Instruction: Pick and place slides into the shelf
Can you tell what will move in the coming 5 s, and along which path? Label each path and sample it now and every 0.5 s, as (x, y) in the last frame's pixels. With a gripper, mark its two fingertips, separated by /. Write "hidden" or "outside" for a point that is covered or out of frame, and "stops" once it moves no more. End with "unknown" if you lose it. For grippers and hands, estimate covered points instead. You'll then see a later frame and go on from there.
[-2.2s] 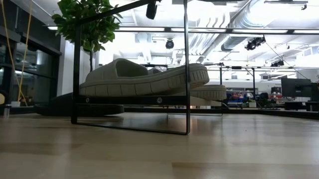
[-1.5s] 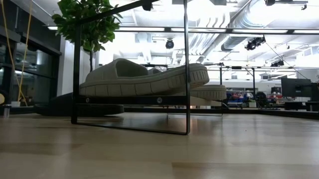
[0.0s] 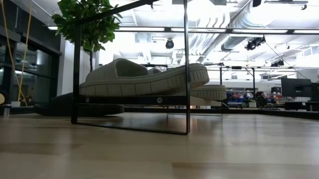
black slide sandal: hidden hidden hidden (215, 28) (201, 54) (193, 73) (192, 84) (193, 87) (193, 88) (194, 89) (195, 90)
robot's right gripper: outside outside outside/(248, 0) (240, 23)/(240, 23) (226, 52)/(226, 53) (219, 70)/(219, 70) (217, 80)/(217, 81) (215, 85)/(215, 85) (216, 86)/(217, 88) (215, 86)/(218, 89) (215, 86)/(222, 93)

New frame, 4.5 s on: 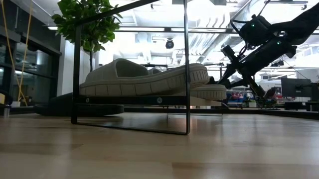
robot's right gripper: (215, 86)/(218, 89) (215, 86)/(222, 93) (218, 87)/(225, 94) (220, 89)/(228, 95) (226, 78)/(233, 85) (217, 73)/(223, 81) (211, 80)/(218, 88) (209, 82)/(214, 89) (210, 84)/(213, 88) (211, 86)/(211, 86) (209, 85)/(209, 85)

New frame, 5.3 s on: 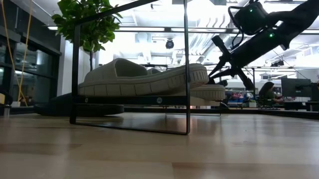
black slide sandal: (192, 87) (194, 80) (194, 80) (192, 80) (191, 81) (188, 84) (189, 87) (189, 88) hidden hidden hidden
robot's right gripper: (206, 78)/(206, 78) (207, 65)/(207, 65) (206, 65)/(206, 65) (204, 64)/(204, 64) (202, 67)/(202, 67) (199, 71)/(199, 71) (202, 77)/(202, 77) (205, 80)/(205, 80) (204, 80)/(207, 84) (210, 80)/(214, 85) (214, 60)/(217, 65)

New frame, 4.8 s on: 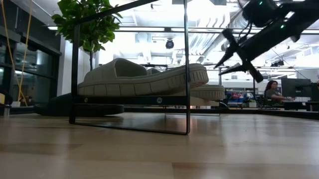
robot's left gripper: outside outside (57, 16)/(63, 12) (39, 45)/(52, 37) (46, 45)/(56, 37) (67, 59)/(76, 53) (57, 75)/(67, 71) (53, 88)/(63, 84) (48, 90)/(58, 87) (53, 96)/(63, 93) (57, 95)/(68, 91)
robot's right gripper: (213, 70)/(217, 75) (212, 47)/(214, 54) (208, 30)/(209, 38) (208, 28)/(209, 36) (208, 28)/(209, 36) (208, 28)/(209, 36) (208, 29)/(209, 37) (209, 29)/(210, 37) (209, 30)/(210, 38) stops

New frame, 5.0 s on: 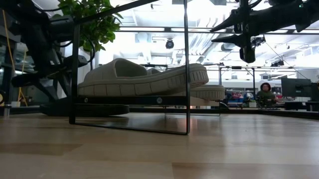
black slide sandal: (84, 105) (85, 105) (87, 105) (88, 105) (89, 105) (92, 105) (92, 105) (92, 105) (92, 105) (96, 105) (97, 105)
robot's left gripper: (57, 95)/(68, 91) (62, 91)/(72, 86) (64, 92)/(74, 87) (68, 93)/(78, 87) (67, 93)/(76, 88) (71, 91)/(72, 91) (71, 91)/(72, 91) (67, 93)/(76, 88) (67, 94)/(77, 89) (74, 97)/(83, 91) (77, 92)/(85, 85)

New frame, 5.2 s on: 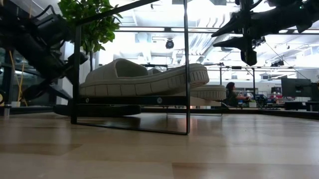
black slide sandal: (97, 105) (97, 105) (98, 103) (96, 99) (92, 84) (92, 60) (97, 45) (109, 18) (128, 14) (147, 10) (157, 9)
robot's left gripper: (75, 94)/(83, 87) (78, 96)/(86, 89) (82, 93)/(82, 92) (83, 84)/(83, 84) (80, 68)/(80, 68) (84, 40)/(84, 40) (85, 23)/(85, 23) outside outside outside outside
robot's right gripper: (211, 37)/(212, 45) (211, 37)/(212, 45) (211, 37)/(212, 45) (211, 37)/(212, 45) (211, 38)/(212, 46) (210, 40)/(212, 47) (209, 32)/(210, 39) (208, 23)/(208, 32) (209, 12)/(209, 27) outside/(208, 19) (203, 1)/(202, 22)

